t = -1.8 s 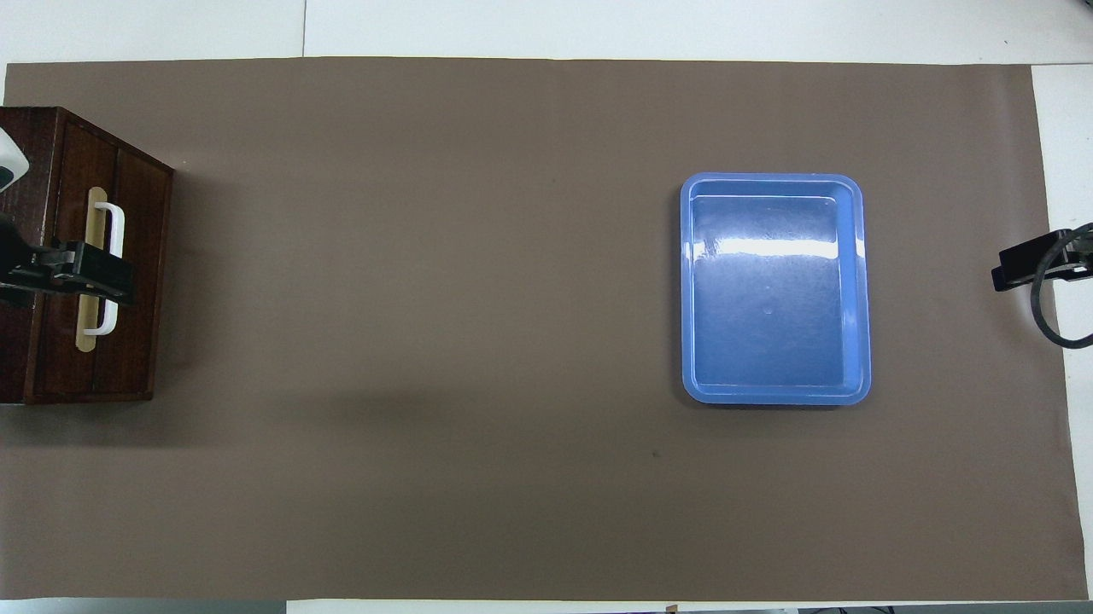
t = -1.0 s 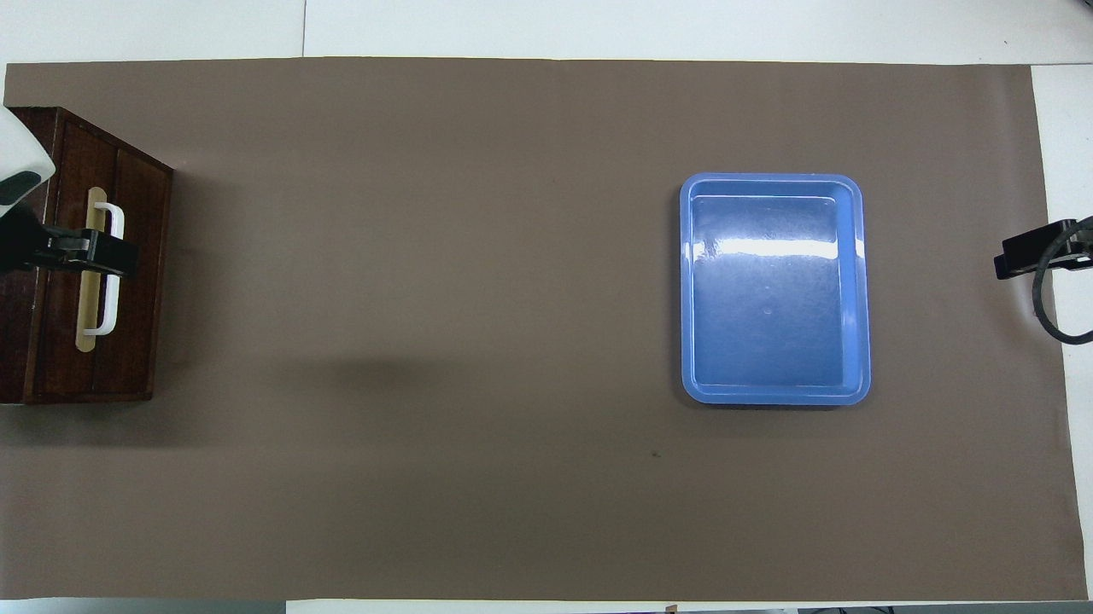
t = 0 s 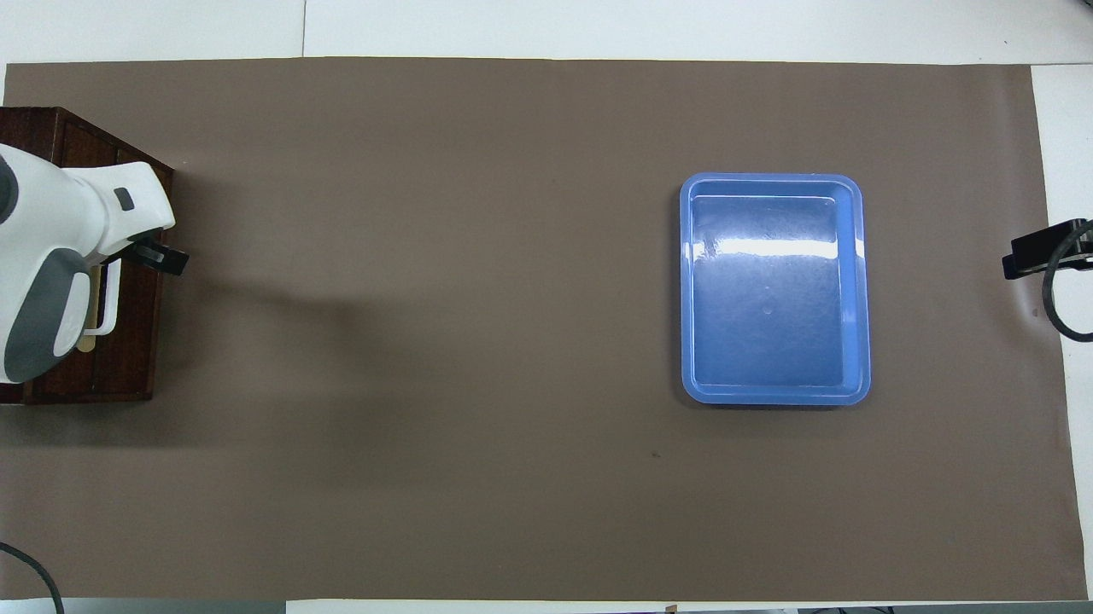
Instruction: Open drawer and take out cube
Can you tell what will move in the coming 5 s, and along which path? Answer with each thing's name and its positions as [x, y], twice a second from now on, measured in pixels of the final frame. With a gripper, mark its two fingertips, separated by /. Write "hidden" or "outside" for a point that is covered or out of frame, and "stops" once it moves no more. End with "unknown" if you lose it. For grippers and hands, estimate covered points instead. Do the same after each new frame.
wooden drawer with white handle: [82, 264] [82, 264] [109, 261] [133, 259] [145, 259] stops
yellow cube: hidden hidden hidden [133, 255] [181, 258] [183, 258] [183, 258] [181, 261] [201, 220] [337, 224] [511, 274]
robot's left gripper: [167, 256]/[91, 227] [167, 259]/[92, 227] [189, 283]/[119, 256] [334, 280]/[265, 266] [323, 264]/[248, 258] [143, 188]/[68, 221] [187, 214]/[138, 266] [193, 235]/[160, 270] [161, 178]/[134, 216] [342, 190]/[330, 237] [505, 260]/[506, 306]
robot's right gripper: outside/[1013, 266] outside/[1013, 266] outside/[1010, 266] outside/[1011, 267] outside/[1012, 267] outside/[1010, 267] outside/[1008, 269] outside/[1006, 269] [1075, 277]/[983, 278] [987, 322]/[906, 297] [823, 356]/[764, 303]

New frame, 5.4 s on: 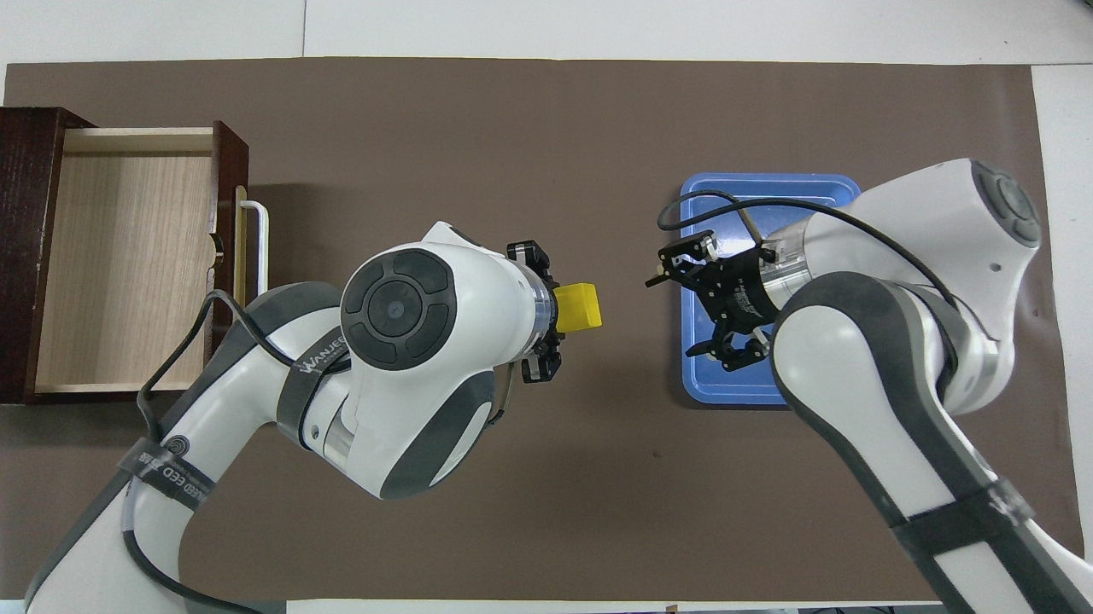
wooden drawer with white handle: [145, 259] [145, 259] [145, 259] [145, 259] [145, 259] [145, 259] [127, 260] [103, 262] [82, 264] stops
yellow cube: [576, 307] [574, 305] [574, 305] [577, 312] [577, 310] [617, 283] [690, 281] [750, 291] [718, 309] [709, 323] [712, 326]
robot's left gripper: [554, 287]/[559, 331] [552, 285]/[558, 329] [553, 286]/[559, 329] [553, 291]/[559, 334] [554, 290]/[561, 334] [413, 219]/[431, 289] [235, 195]/[234, 264] [111, 195]/[93, 263] [131, 191]/[107, 257] [174, 215]/[104, 269] [195, 287]/[104, 307]
robot's right gripper: [689, 346]/[651, 283] [613, 343]/[590, 275] [596, 353]/[573, 285] [584, 344]/[566, 290] [580, 333]/[568, 290] [620, 303]/[611, 260] [738, 290]/[734, 250] [743, 318]/[741, 281] [707, 328]/[705, 293] [706, 341]/[703, 306] [707, 347]/[703, 308]

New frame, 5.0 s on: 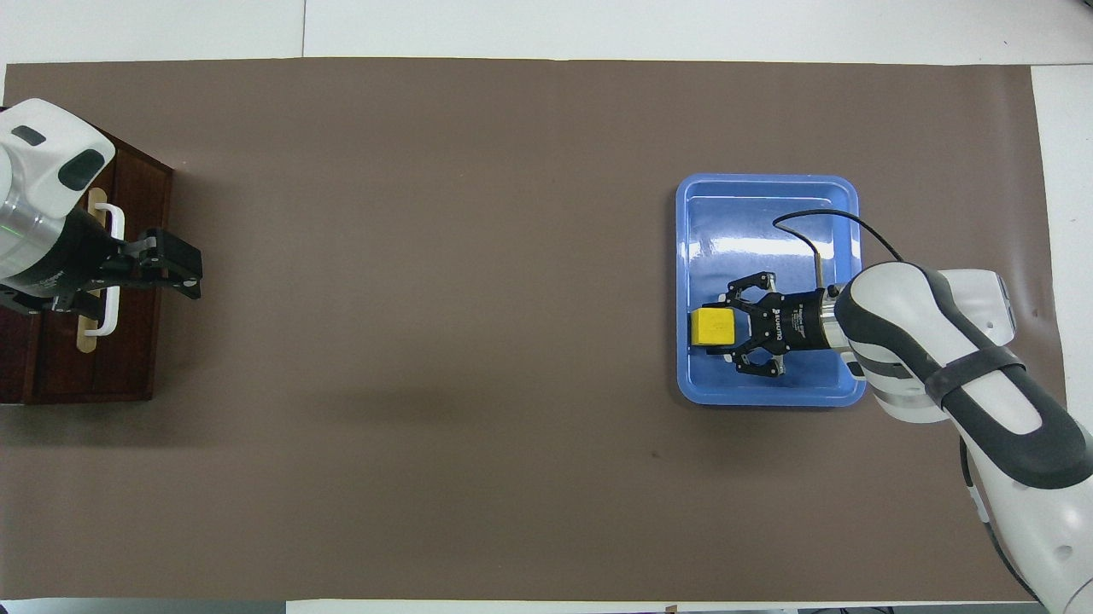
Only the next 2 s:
robot's right gripper: [707, 347]/[703, 308] [716, 349]/[710, 290] [802, 315]/[770, 252] [975, 252]/[894, 246] [1059, 279]/[964, 289]

